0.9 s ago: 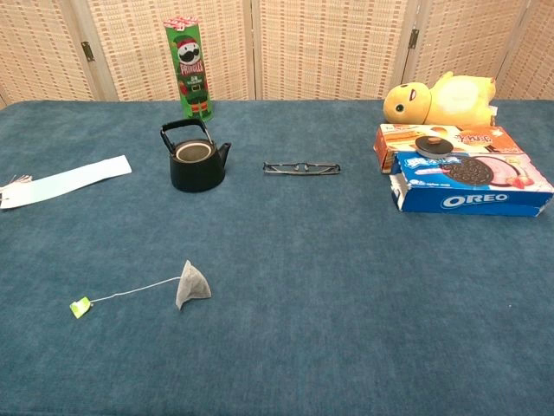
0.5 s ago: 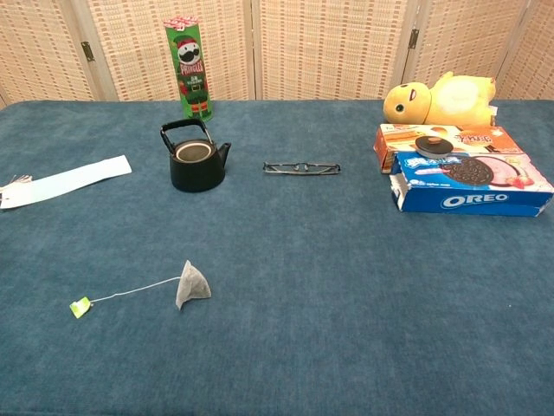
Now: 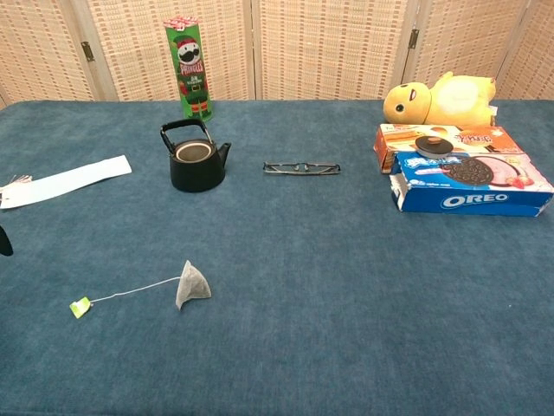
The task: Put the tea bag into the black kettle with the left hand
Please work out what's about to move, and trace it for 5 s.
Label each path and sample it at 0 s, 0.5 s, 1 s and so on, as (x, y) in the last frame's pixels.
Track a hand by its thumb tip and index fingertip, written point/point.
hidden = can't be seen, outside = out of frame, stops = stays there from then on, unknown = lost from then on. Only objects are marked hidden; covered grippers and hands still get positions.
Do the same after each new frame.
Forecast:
pyramid tea bag: (191, 285) (191, 285) (191, 285) (191, 285) (191, 285) (191, 285) (191, 285) (143, 241) (206, 178) (186, 129) (186, 148)
left robot hand: (0, 299)/(10, 254) (37, 313)/(79, 267) (66, 315)/(95, 283) (72, 322)/(93, 298) (83, 315)/(89, 306) (82, 307)/(84, 302) (94, 255)/(96, 248) (120, 152)/(122, 145) (152, 67)/(154, 61) (168, 43)/(171, 36) (166, 50)/(168, 44)

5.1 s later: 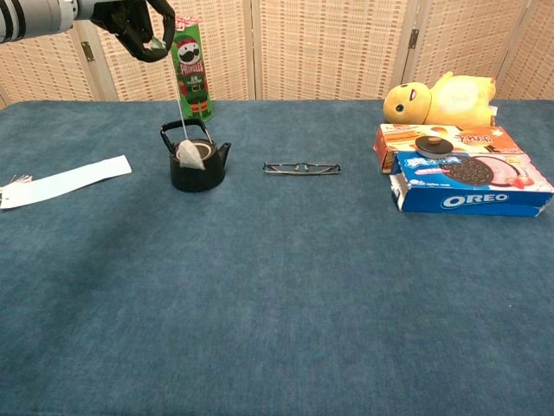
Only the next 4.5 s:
pyramid tea bag: (189, 155) (171, 145) (195, 143) (194, 149) (190, 153) (190, 153) (190, 153) (190, 153) (191, 158) (195, 158)
left robot hand: (165, 52)/(167, 46) (166, 48)/(168, 42) (168, 54)/(169, 48) (150, 107)/(151, 102) (134, 181)/(154, 129) (129, 208)/(166, 133) (142, 189)/(179, 134) (144, 194)/(183, 140) (141, 210)/(181, 155) (151, 217)/(190, 161)

